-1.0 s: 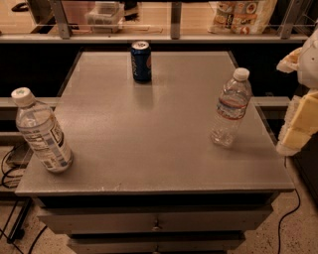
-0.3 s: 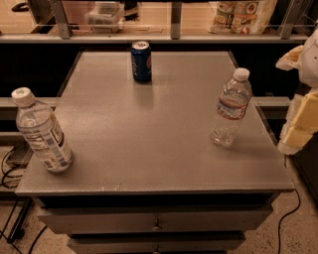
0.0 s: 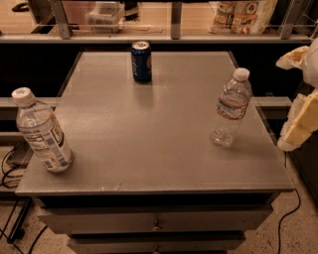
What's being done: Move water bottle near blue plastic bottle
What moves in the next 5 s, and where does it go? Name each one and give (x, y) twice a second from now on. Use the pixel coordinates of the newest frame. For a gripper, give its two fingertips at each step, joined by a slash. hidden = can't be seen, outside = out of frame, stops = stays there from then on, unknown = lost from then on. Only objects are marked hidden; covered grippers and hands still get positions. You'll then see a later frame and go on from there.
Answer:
clear water bottle with red-edged label: (231, 108) (231, 108) (221, 104) (208, 98) (194, 91) (189, 93) (174, 95) (127, 103) (87, 116) (75, 122) (71, 125)
robot gripper: (282, 145)/(278, 63) (263, 142)/(262, 68) (241, 130)/(241, 71) (216, 116)/(217, 73) (192, 101)/(194, 74) (186, 103)/(189, 76) (172, 105)/(174, 77) (126, 112)/(126, 85) (86, 124)/(85, 96) (71, 130)/(71, 102) (67, 133)/(66, 106)

